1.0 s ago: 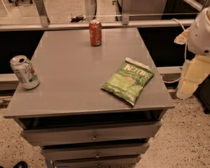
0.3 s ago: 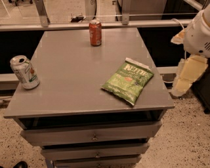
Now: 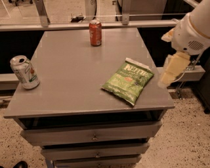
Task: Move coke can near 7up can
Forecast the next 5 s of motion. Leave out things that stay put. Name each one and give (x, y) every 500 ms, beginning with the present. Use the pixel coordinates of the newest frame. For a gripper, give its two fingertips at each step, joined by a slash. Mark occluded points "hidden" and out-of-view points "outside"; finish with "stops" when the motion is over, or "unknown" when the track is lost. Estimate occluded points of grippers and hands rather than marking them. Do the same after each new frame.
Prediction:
robot gripper: (162, 85)/(163, 38) (141, 72)/(149, 32) (124, 61)/(138, 26) (118, 58)/(134, 25) (109, 53)/(127, 25) (99, 47)/(116, 24) (91, 40)/(108, 25) (87, 38)/(102, 24) (85, 35)/(98, 24) (88, 33)/(96, 24) (89, 30)/(96, 20)

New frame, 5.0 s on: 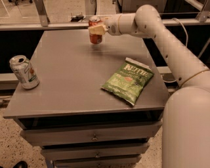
red coke can: (95, 30) (90, 31) (86, 35) (73, 42) (60, 48) (50, 54) (46, 59) (43, 62) (41, 64) (39, 67) (39, 67)
robot gripper: (89, 30)/(96, 20) (84, 30)/(91, 21) (79, 34)/(86, 25) (66, 41)/(73, 31) (53, 48)/(61, 37) (43, 54)/(51, 43) (40, 59)/(47, 47) (37, 63)/(43, 50) (35, 65)/(41, 51) (39, 71)/(41, 47) (50, 69)/(50, 40)

